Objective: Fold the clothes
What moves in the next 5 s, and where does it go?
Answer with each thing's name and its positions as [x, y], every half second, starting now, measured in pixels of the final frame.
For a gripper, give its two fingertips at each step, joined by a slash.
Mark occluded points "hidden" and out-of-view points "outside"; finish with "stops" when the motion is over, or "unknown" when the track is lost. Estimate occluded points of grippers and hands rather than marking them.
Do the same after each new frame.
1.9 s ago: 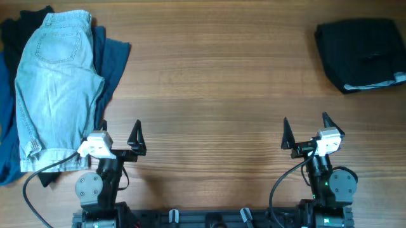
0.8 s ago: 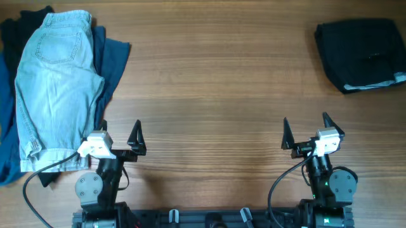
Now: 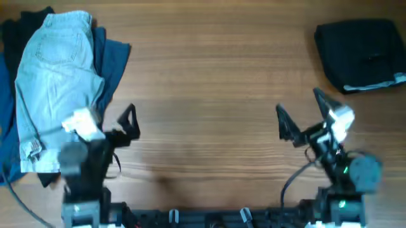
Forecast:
light blue denim shorts: [57, 94] [57, 94] [57, 94] [57, 94] [90, 62] [176, 61] [190, 61] [188, 62] [219, 84] [218, 98] [214, 96]
robot's left gripper: [101, 111]/[131, 106] [101, 71]/[131, 62] [40, 37]/[68, 22] [73, 46]/[81, 45] outside outside [193, 4]/[193, 4] [189, 4]/[191, 5] outside outside [139, 12]/[148, 12]
robot's right gripper: [280, 104]/[313, 88] [260, 50]/[278, 42] [257, 56]/[277, 50] [251, 59]/[273, 53] [262, 55]/[274, 53] [261, 50]/[272, 42] [250, 50]/[255, 45] [234, 62]/[234, 62] [274, 63]/[274, 63] [227, 50]/[227, 50] [203, 62]/[223, 63]

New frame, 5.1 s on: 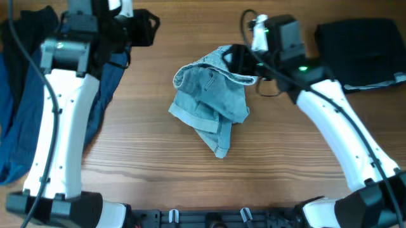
light blue denim shorts: [213, 96] [212, 97] [212, 98] [212, 98] [213, 98] [213, 98] [214, 97] [215, 97] [216, 97] [215, 88] [216, 83]
robot's left gripper: [149, 20]/[157, 20] [151, 61]/[159, 59] [147, 60]/[158, 57] [146, 59]/[159, 55] [146, 59]/[160, 55] [148, 59]/[155, 57] [177, 100]/[189, 99] [161, 95]/[181, 85] [176, 98]/[191, 91] [182, 85]/[182, 85] [117, 17]/[117, 17]
robot's right gripper: [222, 57]/[243, 59] [239, 83]/[258, 80] [238, 92]/[256, 87] [233, 91]/[250, 85] [231, 92]/[250, 92] [236, 90]/[236, 90] [245, 73]/[245, 73] [244, 73]/[245, 73] [245, 75]/[245, 75] [246, 70]/[247, 70] [311, 29]/[312, 28]

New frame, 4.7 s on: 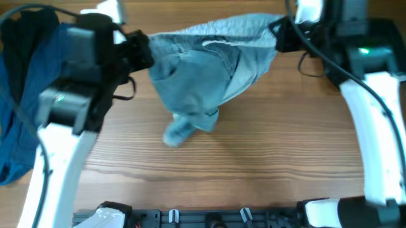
light blue denim shorts: [209, 67] [221, 97] [225, 101] [224, 86] [225, 86] [226, 86] [230, 84] [232, 83] [222, 84] [194, 87] [193, 86]
robot's left gripper: [147, 39]/[147, 39] [99, 36]/[99, 36] [134, 17]/[134, 17] [144, 4]/outside [130, 28]/[164, 24] [133, 35]/[164, 32] [145, 27]/[175, 26] [157, 36]/[179, 36] [150, 40]/[150, 40] [118, 64]/[132, 51] [108, 51]/[130, 33]
robot's right gripper: [272, 26]/[273, 26] [341, 66]/[342, 66] [296, 35]/[296, 35] [259, 12]/[277, 14] [252, 40]/[279, 45] [256, 103]/[256, 103] [270, 87]/[278, 90] [265, 65]/[286, 68] [263, 73]/[283, 78] [257, 94]/[276, 100] [280, 103]/[285, 105]

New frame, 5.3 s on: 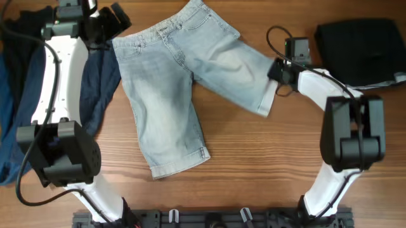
light blue denim shorts: [188, 82] [189, 76] [193, 77] [195, 77] [197, 78] [198, 78] [222, 71] [222, 71] [222, 71] [223, 71] [220, 81]
robot's left gripper: [103, 36]/[128, 18] [118, 30]/[145, 17] [113, 26]/[142, 16] [48, 32]/[78, 14] [48, 31]/[78, 13] [48, 32]/[78, 14] [61, 36]/[90, 19] [90, 68]/[118, 56] [133, 76]/[155, 63] [133, 76]/[151, 68] [139, 104]/[140, 104]
robot's right gripper: [278, 74]/[278, 74] [295, 38]/[295, 38] [271, 48]/[299, 57] [221, 124]/[244, 119] [228, 146]/[234, 144] [239, 143]/[239, 144] [292, 105]/[293, 105] [282, 91]/[306, 101] stops

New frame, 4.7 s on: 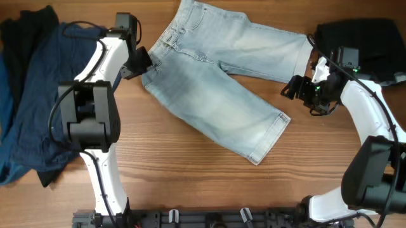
light blue denim shorts: [223, 72] [217, 88] [216, 92] [216, 92] [216, 92] [216, 92] [215, 90] [213, 91] [207, 80] [205, 66] [200, 62]
robot's left gripper: [142, 72]/[143, 72] [129, 114]/[143, 109] [102, 67]/[135, 55] [112, 90]/[147, 85] [122, 112]/[151, 109] [125, 126]/[152, 122] [132, 120]/[147, 111] [140, 115]/[140, 115] [135, 116]/[136, 115] [132, 63]/[133, 63] [131, 55]/[136, 51]
robot's right gripper: [283, 93]/[304, 103] [283, 91]/[304, 99] [293, 82]/[319, 90] [270, 148]/[300, 159] [257, 156]/[280, 169] [257, 157]/[275, 170] [257, 152]/[270, 162] [288, 136]/[289, 136] [293, 108]/[293, 109] [286, 69]/[287, 70] [277, 58]/[284, 61]

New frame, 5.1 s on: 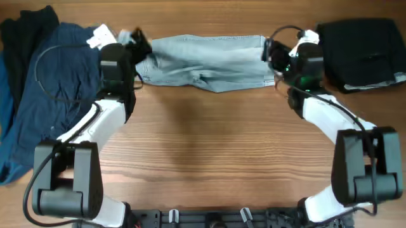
robot's left gripper: [117, 44]/[139, 31] [139, 67]/[165, 59] [146, 76]/[172, 69] [146, 77]/[172, 71] [146, 79]/[172, 72] [146, 79]/[172, 73] [146, 82]/[171, 76] stops
robot's right gripper: [266, 41]/[288, 51] [246, 63]/[264, 62] [262, 69]/[272, 73] [269, 39]/[269, 39] [265, 39]/[290, 52] [263, 45]/[277, 57] [266, 50]/[267, 51] [263, 5]/[275, 20] [266, 31]/[286, 48] [268, 49]/[277, 57] [277, 55]/[279, 57]

